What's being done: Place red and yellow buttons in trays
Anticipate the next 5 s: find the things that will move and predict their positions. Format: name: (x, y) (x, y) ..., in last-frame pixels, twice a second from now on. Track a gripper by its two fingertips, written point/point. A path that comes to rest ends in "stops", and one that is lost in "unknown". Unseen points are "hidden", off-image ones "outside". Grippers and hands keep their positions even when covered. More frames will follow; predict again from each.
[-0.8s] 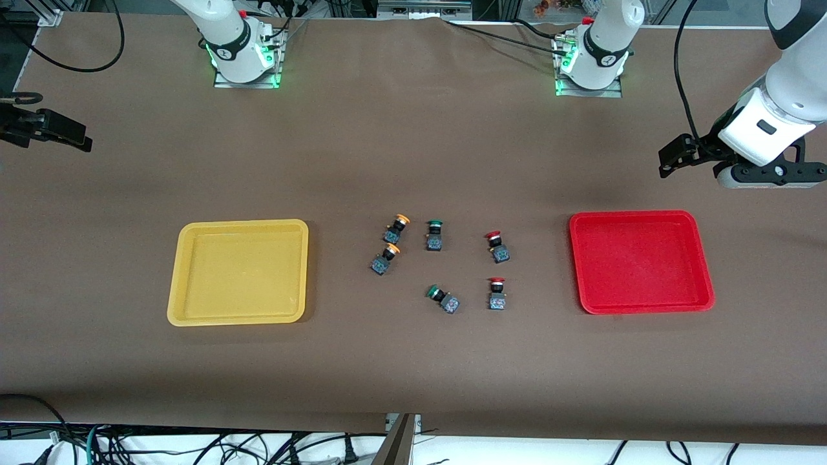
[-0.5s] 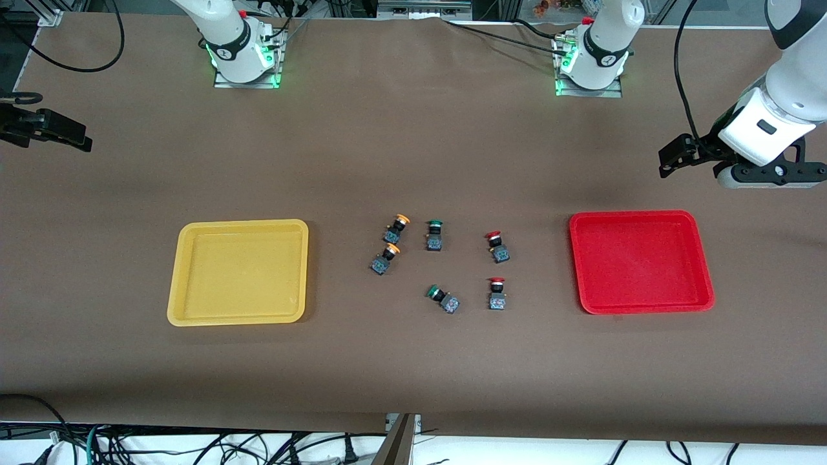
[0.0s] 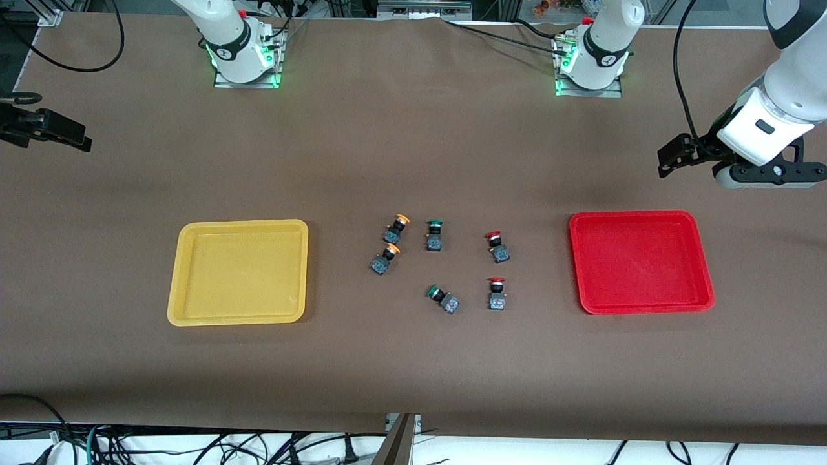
yellow push button: (395, 229) (395, 229) (395, 229) (395, 229) (395, 229) (395, 229) hidden hidden hidden hidden (212, 260)
red push button: (498, 247) (498, 247) (498, 247) (498, 247) (498, 247) (498, 247) (498, 247) (498, 247) (523, 248) (562, 250) (602, 251)
robot's left gripper: (661, 173)/(711, 173) (661, 173)/(710, 173) (660, 172)/(709, 173) (661, 172)/(710, 173) (662, 173)/(711, 173) (627, 194)/(671, 196) (527, 251)/(564, 250) (486, 255)/(519, 253) (487, 254)/(509, 253) (539, 245)/(555, 245) (607, 250)/(621, 257)
robot's right gripper: (31, 143)/(88, 147) (33, 146)/(89, 150) (62, 170)/(113, 174) (147, 216)/(186, 226) (284, 228)/(320, 243) (365, 215)/(395, 233) (377, 222)/(405, 239) (387, 228)/(404, 238) (362, 219)/(377, 226) (226, 248)/(243, 253) (202, 257)/(218, 261)

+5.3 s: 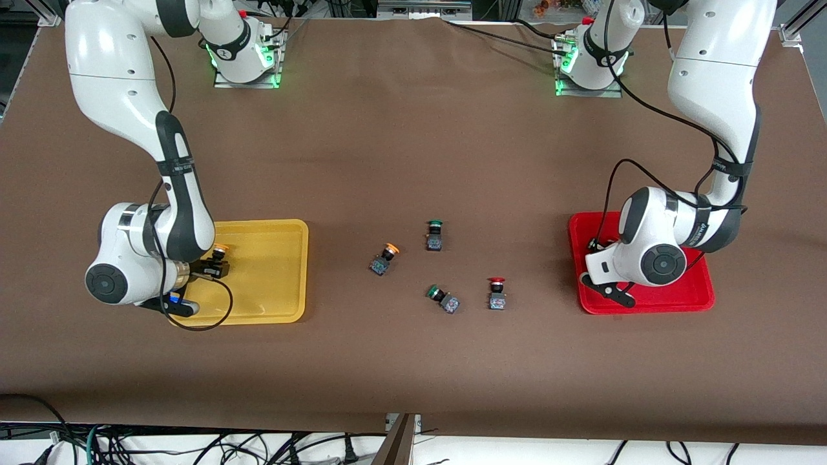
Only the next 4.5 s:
yellow push button: (384, 260) (384, 260) (384, 260) (384, 260) (384, 260) (327, 261) (259, 263) (267, 261) stops
red push button: (496, 293) (496, 293) (496, 293) (496, 293) (496, 293) hidden (634, 270) stops
robot's left gripper: (593, 249)/(615, 261) (538, 263)/(574, 277) (484, 294)/(519, 303) (481, 292)/(514, 301) (490, 295)/(507, 299) (548, 265)/(564, 269) (636, 265)/(649, 274) (628, 262)/(655, 282) (660, 227)/(708, 246) (703, 185)/(757, 187)
robot's right gripper: (199, 259)/(224, 265) (262, 252)/(295, 267) (341, 255)/(369, 274) (360, 257)/(387, 275) (372, 259)/(386, 268) (310, 268)/(325, 272) (251, 265)/(266, 267) (228, 265)/(259, 268) (132, 211)/(175, 214) (73, 157)/(124, 159)

